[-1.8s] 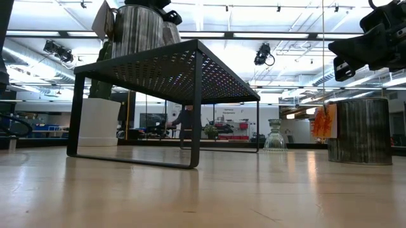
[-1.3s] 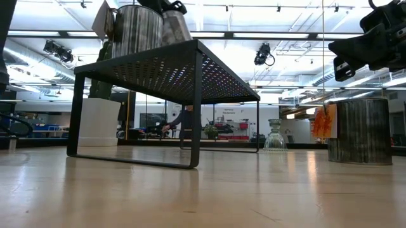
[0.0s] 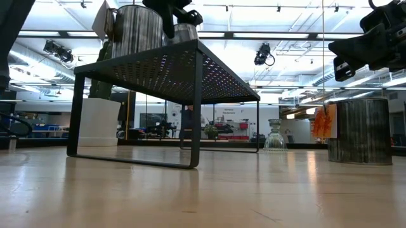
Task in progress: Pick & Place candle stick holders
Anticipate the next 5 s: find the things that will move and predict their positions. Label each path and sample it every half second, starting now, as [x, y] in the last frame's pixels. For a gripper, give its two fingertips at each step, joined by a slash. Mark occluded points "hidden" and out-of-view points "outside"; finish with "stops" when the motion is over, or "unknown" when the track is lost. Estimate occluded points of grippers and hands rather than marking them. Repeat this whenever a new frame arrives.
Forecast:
small silver metal candle holder: [181, 39] [178, 44] [175, 50] [172, 54] [171, 56] stops
robot's left gripper: [188, 51]/[170, 40] [186, 56]/[166, 45] [180, 58]/[160, 50] [176, 60]/[157, 53] [174, 60]/[156, 55] [175, 61]/[156, 55] [179, 62]/[163, 56] [179, 62]/[163, 56] [177, 53]/[161, 47] [172, 39]/[158, 31] [168, 29]/[155, 18]

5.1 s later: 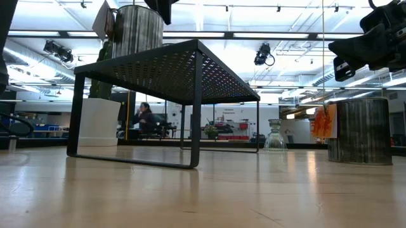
robot's left gripper: [167, 25]/[154, 15] [163, 13]/[153, 6] [154, 7]/[150, 2] [151, 14]/[150, 14] [149, 14]/[149, 14] [138, 26]/[138, 26] [136, 24]/[136, 24] [136, 23]/[136, 23] [134, 31]/[134, 31] [134, 32]/[134, 32] [137, 35]/[137, 35]

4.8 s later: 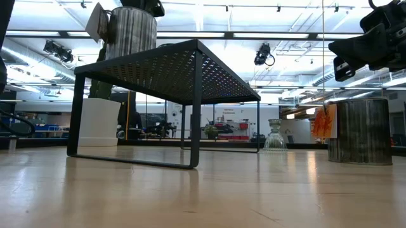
ribbed metal candle holder with tag: [132, 37] [132, 38] [135, 41] [140, 45] [142, 48] stops
robot's left gripper: [136, 34]/[136, 34] [137, 35]/[137, 35] [140, 39]/[140, 39] [142, 43]/[142, 43] [143, 45]/[143, 45] [141, 37]/[141, 37] [159, 17]/[159, 17] [175, 29]/[175, 29] [182, 34]/[182, 34] [193, 54]/[193, 52] [191, 57]/[194, 52]

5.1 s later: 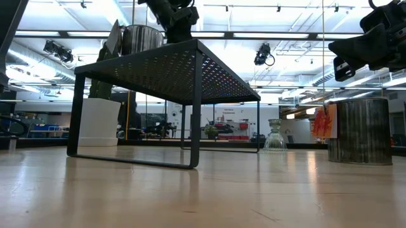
robot's left gripper: [191, 58]/[194, 53] [194, 61]/[199, 52] [191, 62]/[200, 53] [188, 71]/[198, 63] [186, 74]/[196, 67] [187, 73]/[195, 68] [188, 73]/[194, 68] [190, 70]/[195, 66] [201, 45]/[205, 39] [212, 27]/[214, 20] [214, 15]/[213, 5]

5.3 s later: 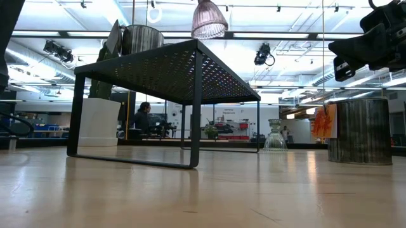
pink glass candlestick holder: [207, 12] [199, 10] [190, 8] [195, 22] [194, 25] [192, 27] [190, 29] [188, 31] stops
robot's left gripper: [207, 2]/outside outside outside [197, 17]/[183, 5] [198, 21]/[185, 9] [195, 24]/[183, 12] [195, 30]/[181, 16] [202, 29]/[190, 15] [208, 27]/[196, 16] [202, 12]/outside [192, 17]/[177, 1]

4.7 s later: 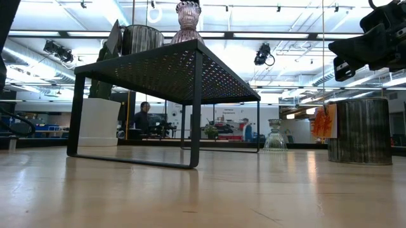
pink glass candlestick holder: [188, 32] [190, 34] [191, 35] [191, 35] [191, 35] [194, 35] stops
robot's left gripper: [194, 17]/[181, 4] [194, 20]/[179, 6] [197, 19]/[182, 6] [191, 21]/[176, 8] [198, 17]/[183, 2] [209, 5]/outside [208, 7]/outside [200, 16]/[196, 6] [179, 15]/[178, 7] [155, 1]/outside [138, 3]/outside

